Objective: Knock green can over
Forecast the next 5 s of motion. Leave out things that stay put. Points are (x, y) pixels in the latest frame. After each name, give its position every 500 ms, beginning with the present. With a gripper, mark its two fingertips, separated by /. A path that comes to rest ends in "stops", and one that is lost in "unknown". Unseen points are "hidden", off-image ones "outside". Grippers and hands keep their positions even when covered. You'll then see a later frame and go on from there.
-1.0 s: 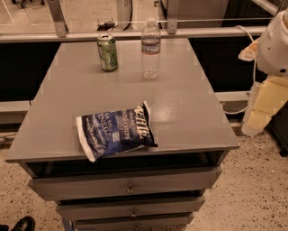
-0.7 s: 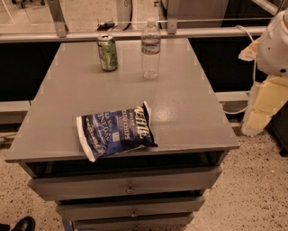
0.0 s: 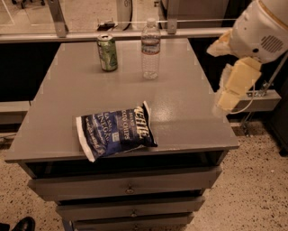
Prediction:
robot gripper with yellow fingers: (218, 113)/(209, 51) (178, 94)/(175, 36) (139, 75)/(141, 20) (122, 60)/(128, 13) (111, 55)/(118, 17) (104, 57)/(111, 27) (102, 58)/(108, 32) (98, 60)/(106, 34) (97, 62)/(104, 35) (97, 55)/(103, 35) (96, 48)/(102, 34)

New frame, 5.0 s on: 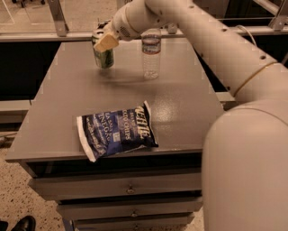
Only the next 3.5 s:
green soda can: (103, 49) (103, 50) (106, 70) (99, 85) (91, 89) (78, 94) (59, 99) (60, 90)
robot gripper with yellow fingers: (96, 48)/(102, 34) (97, 50)/(99, 33) (101, 71)/(96, 52) (96, 88)/(86, 68) (87, 94)/(76, 74) (86, 101)/(68, 67) (90, 106)/(66, 62) (102, 106)/(85, 59)

